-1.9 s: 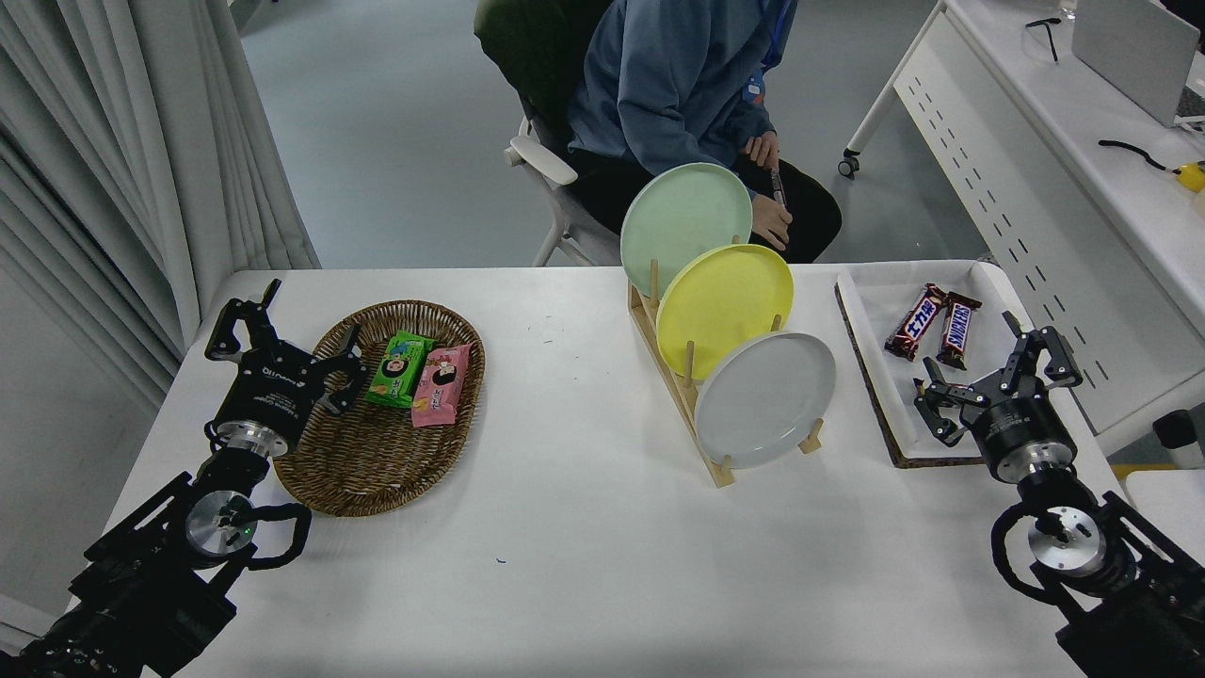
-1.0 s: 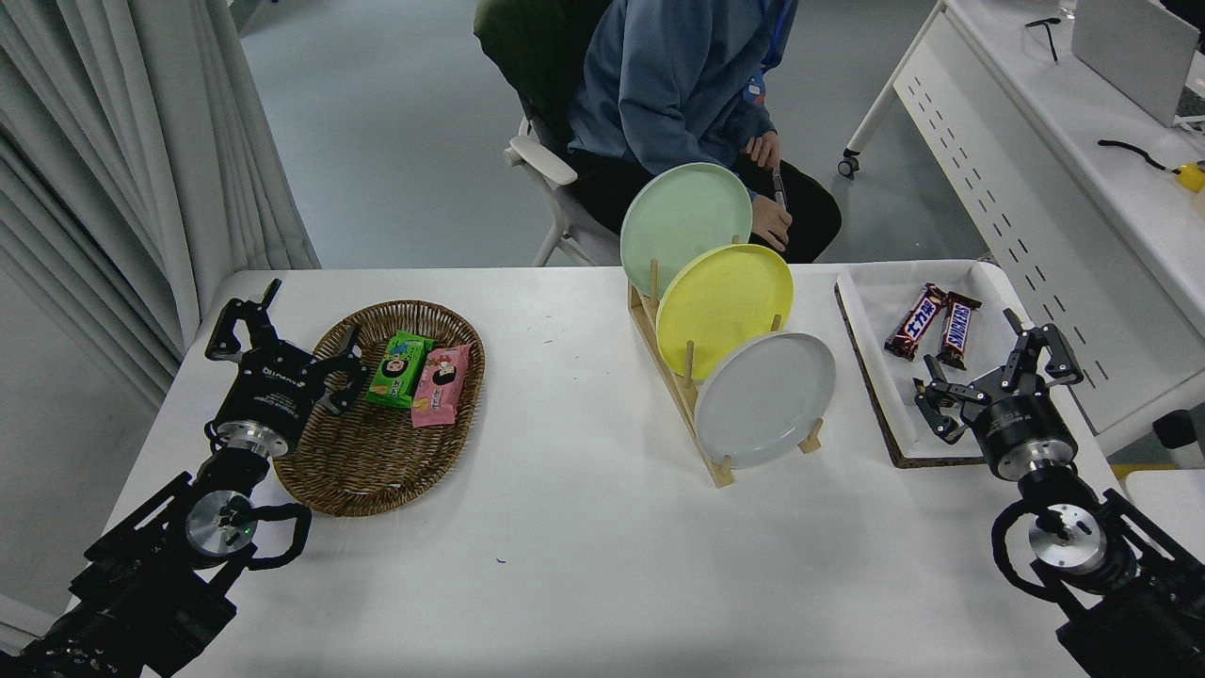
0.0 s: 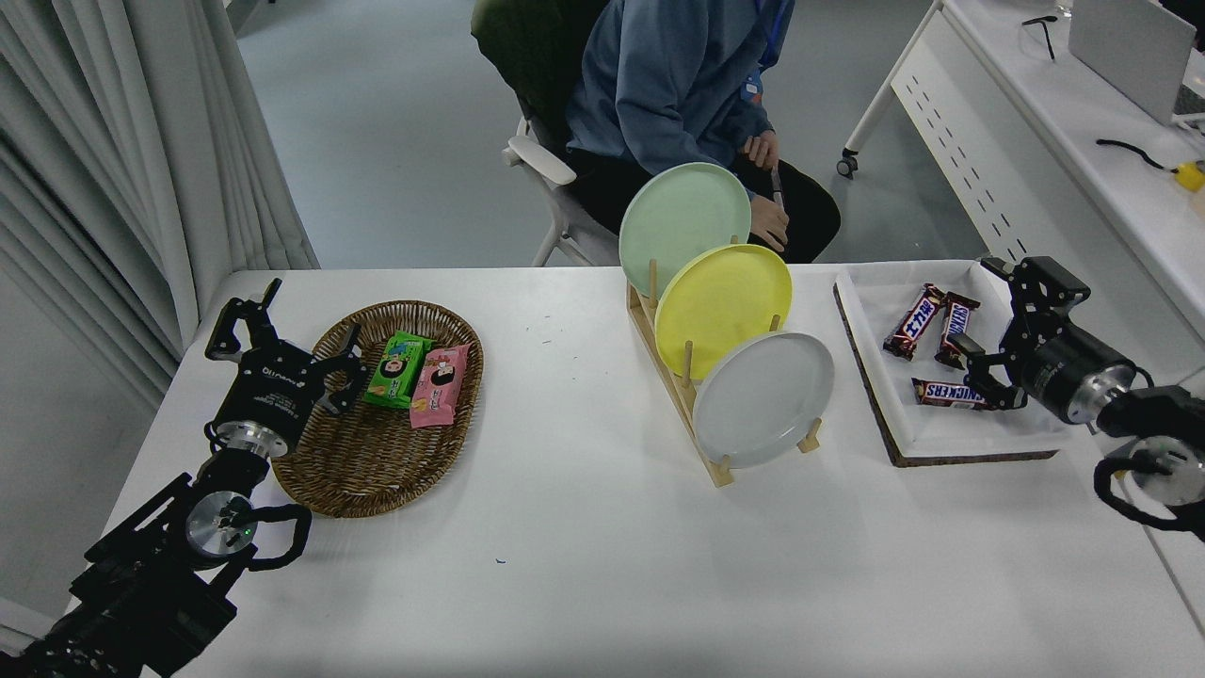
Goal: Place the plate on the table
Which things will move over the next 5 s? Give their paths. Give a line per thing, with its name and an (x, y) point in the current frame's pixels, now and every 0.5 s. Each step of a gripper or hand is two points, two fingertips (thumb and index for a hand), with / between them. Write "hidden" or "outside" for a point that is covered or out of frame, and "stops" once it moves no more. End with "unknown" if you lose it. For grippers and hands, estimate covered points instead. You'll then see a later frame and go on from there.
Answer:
robot's right gripper: (996, 255)/(964, 324) (997, 234)/(985, 312) (930, 253)/(925, 334) (851, 260)/(854, 340) (792, 280)/(797, 360) (773, 283)/(775, 361) (776, 286)/(773, 342) (773, 297)/(772, 349) (777, 299)/(776, 340) (788, 293)/(787, 328) (793, 297)/(793, 331)

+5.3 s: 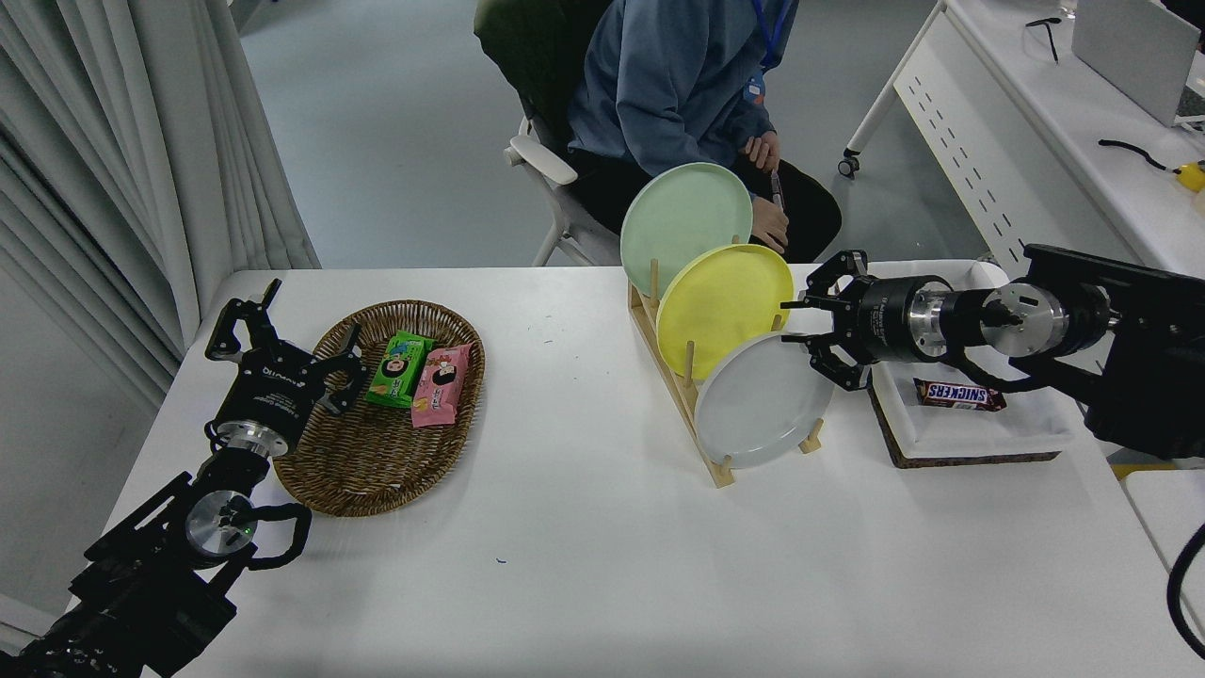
grey plate: (764, 399) (766, 396) (766, 397) (764, 398) (768, 397) (784, 352) (766, 277) (714, 331) (661, 446) (606, 524) (564, 548)
left hand: (787, 218)/(787, 241) (787, 218)/(787, 241) (787, 218)/(787, 241) (787, 218)/(787, 241) (787, 218)/(787, 241) (787, 218)/(787, 241) outside outside (796, 201)/(795, 219) (787, 175)/(789, 190) (764, 159)/(765, 174)
right hand: (768, 151)/(774, 169) (768, 151)/(774, 169) (768, 151)/(774, 169) (768, 151)/(774, 169) (768, 151)/(774, 169) (768, 151)/(774, 169) (768, 151)/(774, 169) (767, 151)/(773, 169) (765, 147)/(770, 165) (752, 131)/(755, 148) (728, 109)/(730, 126)
robot's right gripper: (792, 302)/(792, 326) (790, 304)/(790, 324) (791, 310)/(791, 325) (794, 322)/(794, 330) (793, 330)/(793, 330) (802, 263)/(802, 263) (816, 155)/(816, 155) (751, 241)/(751, 241) (714, 396)/(714, 396) (662, 459)/(662, 459) (623, 492)/(623, 492)

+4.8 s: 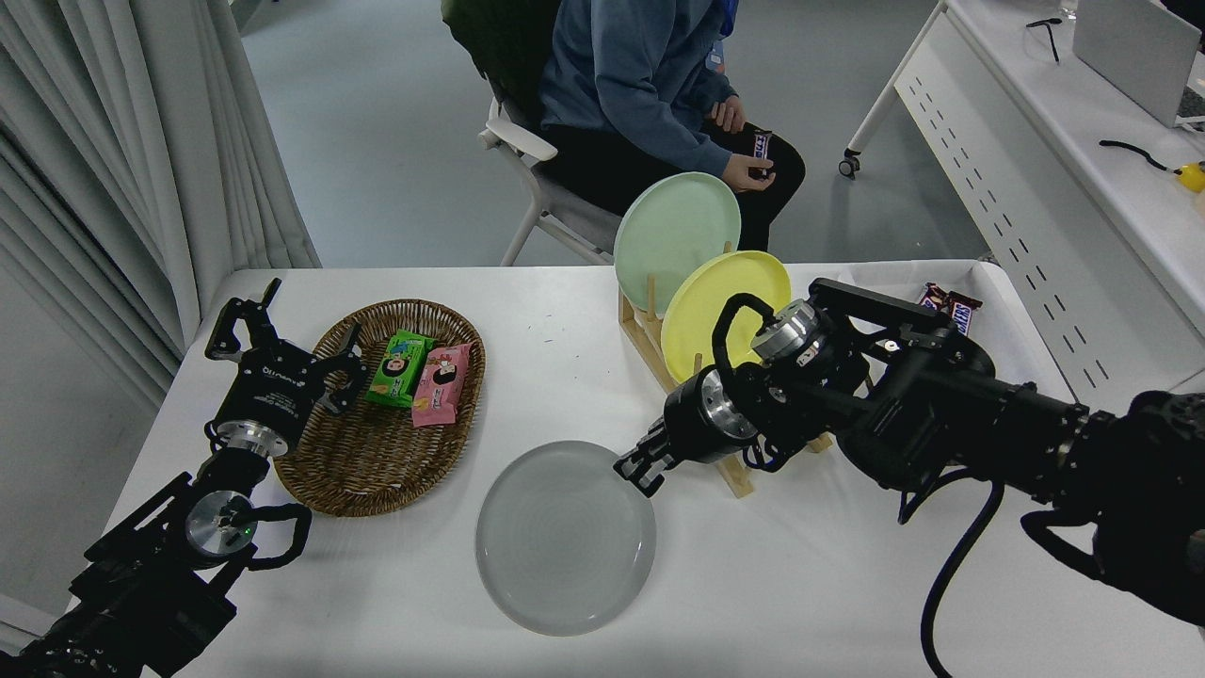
grey plate: (565, 537) (562, 564) (564, 579) (566, 584) (580, 581) (588, 577) stops
left hand: (772, 164)/(774, 177) (753, 151)/(753, 169) (762, 164)/(769, 188) (783, 198)/(802, 214) (791, 226)/(810, 242) (765, 221)/(789, 234) (760, 220)/(788, 232) (776, 213)/(796, 233) (795, 190)/(810, 226) outside (776, 207)/(787, 222)
right hand: (734, 115)/(736, 132) (718, 101)/(720, 118) (728, 108)/(732, 125) (758, 140)/(761, 157) (771, 165)/(773, 182) (756, 169)/(757, 188) (755, 169)/(755, 187) (759, 168)/(758, 186) (768, 158)/(780, 175) (763, 160)/(768, 177) (764, 166)/(768, 183)
robot's right gripper: (634, 472)/(634, 472) (630, 513)/(630, 513) (635, 533)/(635, 533) (631, 537)/(631, 537) (653, 533)/(653, 533) (660, 529)/(660, 529) (683, 504)/(636, 546) (632, 484)/(590, 537) (597, 359)/(565, 429) (629, 175)/(607, 266) (772, 86)/(744, 176)

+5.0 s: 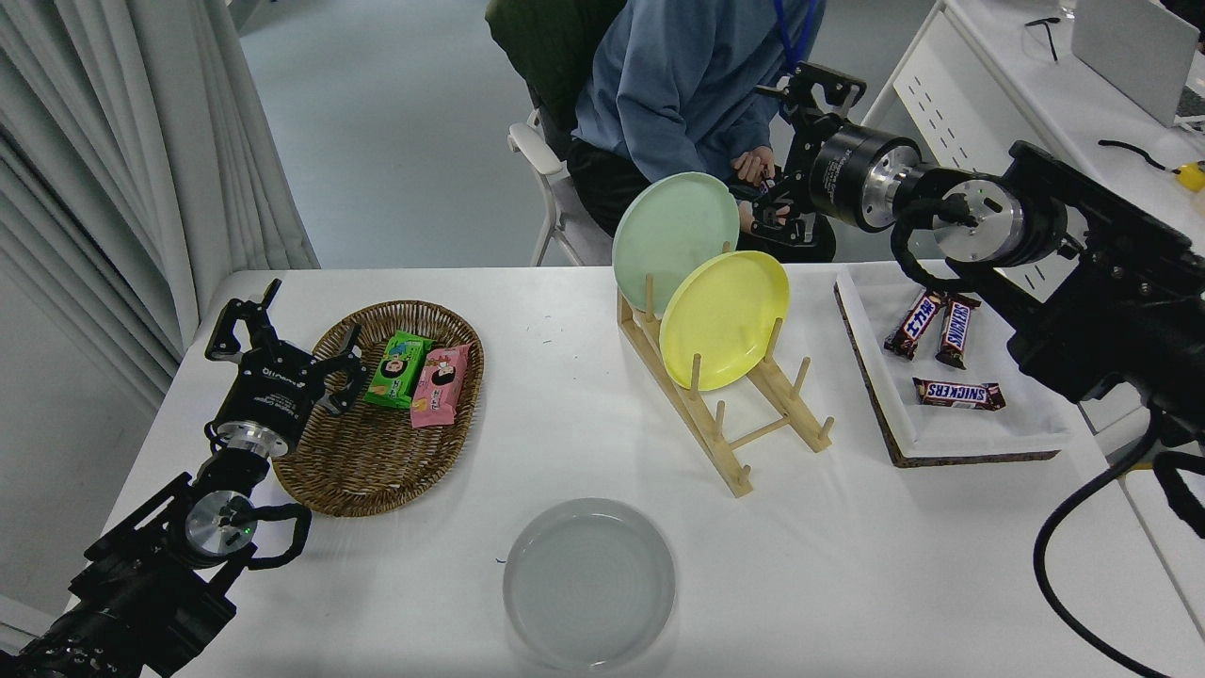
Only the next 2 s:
robot's right gripper: (775, 85)/(747, 176) (939, 70)/(878, 150) (1010, 183)/(941, 243) (998, 260)/(925, 306) (980, 281)/(908, 325)

